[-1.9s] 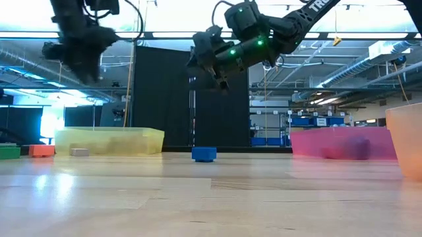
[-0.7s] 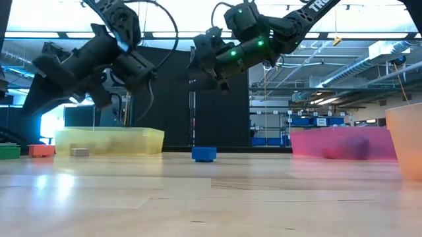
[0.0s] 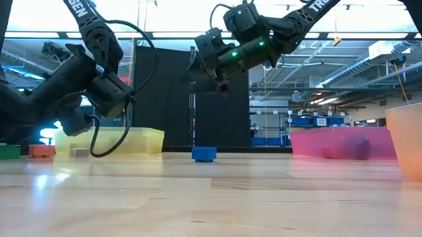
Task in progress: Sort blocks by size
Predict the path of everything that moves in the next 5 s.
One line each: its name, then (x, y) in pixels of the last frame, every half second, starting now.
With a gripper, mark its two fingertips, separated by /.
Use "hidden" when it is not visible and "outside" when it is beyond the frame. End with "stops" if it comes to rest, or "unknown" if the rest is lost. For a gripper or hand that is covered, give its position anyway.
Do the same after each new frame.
large green block: (7, 151) (7, 151) (35, 142) (140, 66) (178, 28) (192, 16) (202, 11) (222, 13) (260, 19) (334, 21) (394, 19)
robot's left gripper: (7, 144)/outside outside (29, 152)/(20, 155) (138, 79)/(142, 75) (184, 32)/(187, 24) (196, 17)/(198, 6) (208, 13)/(210, 1) (209, 17)/(213, 5) (188, 28)/(192, 13) (153, 45)/(157, 30) (145, 28)/(144, 8)
robot's right gripper: (178, 81)/(186, 91) (178, 81)/(185, 92) (200, 93)/(207, 105) (217, 45)/(219, 58) (202, 29)/(204, 44) outside/(196, 13) outside/(195, 2) outside/(195, 1) (214, 2)/(215, 14) (300, 18)/(308, 31) (393, 54)/(414, 68)

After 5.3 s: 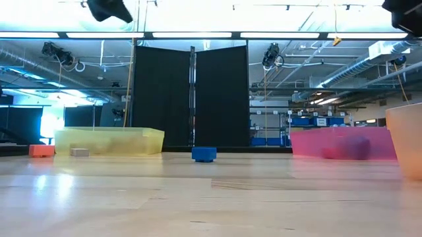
small blue block: (204, 154) (204, 154) (204, 154) (204, 154) (204, 154) (225, 128) (246, 103) (268, 77) (326, 113) (328, 144) (326, 150)
robot's left gripper: (131, 21)/outside (99, 30)/(90, 7) (133, 13)/outside (149, 10)/outside outside outside outside outside (154, 3)/outside (81, 57)/(81, 30) outside
robot's right gripper: outside outside (325, 6)/(342, 30) (251, 28)/(262, 46) (211, 117)/(220, 122) (198, 158)/(207, 159) (205, 155)/(210, 155) (257, 81)/(262, 84) (322, 115)/(331, 118) (318, 117)/(342, 123) (293, 84)/(310, 96)

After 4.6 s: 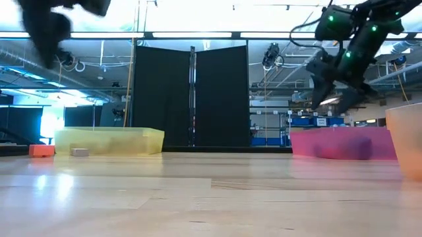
robot's left gripper: (54, 68)/(48, 46) outside outside outside outside outside outside outside outside outside (58, 106)/(63, 103)
robot's right gripper: (314, 111)/(337, 118) (288, 79)/(305, 92) (286, 75)/(301, 90) (283, 72)/(299, 88) (279, 64)/(293, 82) (279, 63)/(293, 81) (279, 62)/(293, 81) (278, 58)/(292, 79) (275, 48)/(287, 71) (268, 16)/(273, 46) outside/(270, 28)

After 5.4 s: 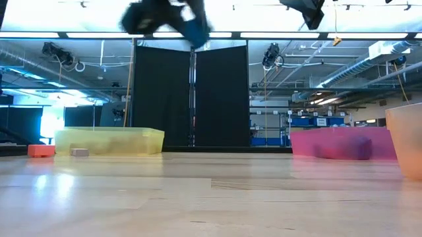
small blue block: (196, 34) (253, 5) hidden hidden hidden hidden (282, 17) (313, 69) (338, 118) hidden hidden
robot's left gripper: (192, 49)/(202, 40) (268, 2)/outside outside outside outside outside (274, 5)/outside (223, 63)/(236, 50) (171, 67)/(184, 58) (65, 42)/(61, 30) outside
robot's right gripper: outside/(278, 4) outside outside outside outside outside (278, 12)/(275, 14) (306, 67)/(310, 69) (333, 115)/(341, 115) (336, 134)/(350, 134) (323, 108)/(341, 117)

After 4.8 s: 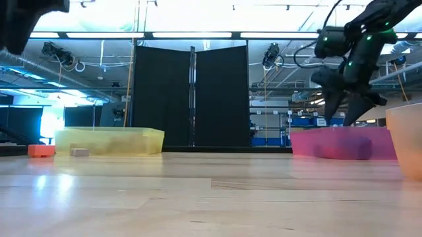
large red block: hidden hidden hidden hidden (5, 144) (111, 78) (195, 25) (219, 8) (227, 2) (252, 7) hidden
robot's left gripper: (15, 52)/outside outside outside outside outside (110, 98)/(111, 91) outside outside outside (219, 6)/outside (220, 6)/outside
robot's right gripper: (328, 123)/(346, 128) (307, 57)/(322, 73) (295, 14)/(306, 35) (274, 19)/(287, 41) (272, 17)/(283, 40) (321, 39)/(332, 54) outside outside outside (223, 4)/(228, 6) (339, 22)/(344, 28)

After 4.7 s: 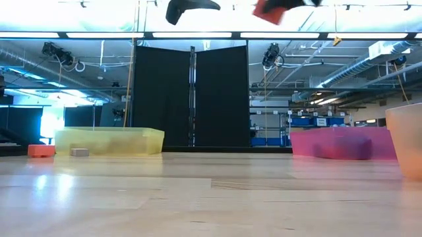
robot's left gripper: (220, 7)/outside (220, 6)/outside (220, 5)/outside (220, 5)/outside (220, 5)/outside (220, 5)/outside (220, 5)/outside outside (166, 31)/(182, 17) (97, 55)/(117, 53) (65, 91)/(77, 93)
robot's right gripper: (255, 12)/(259, 15) (420, 15)/outside outside outside outside outside outside outside/(370, 19) (348, 12)/(352, 26) (336, 29)/(340, 36) (317, 21)/(320, 31)

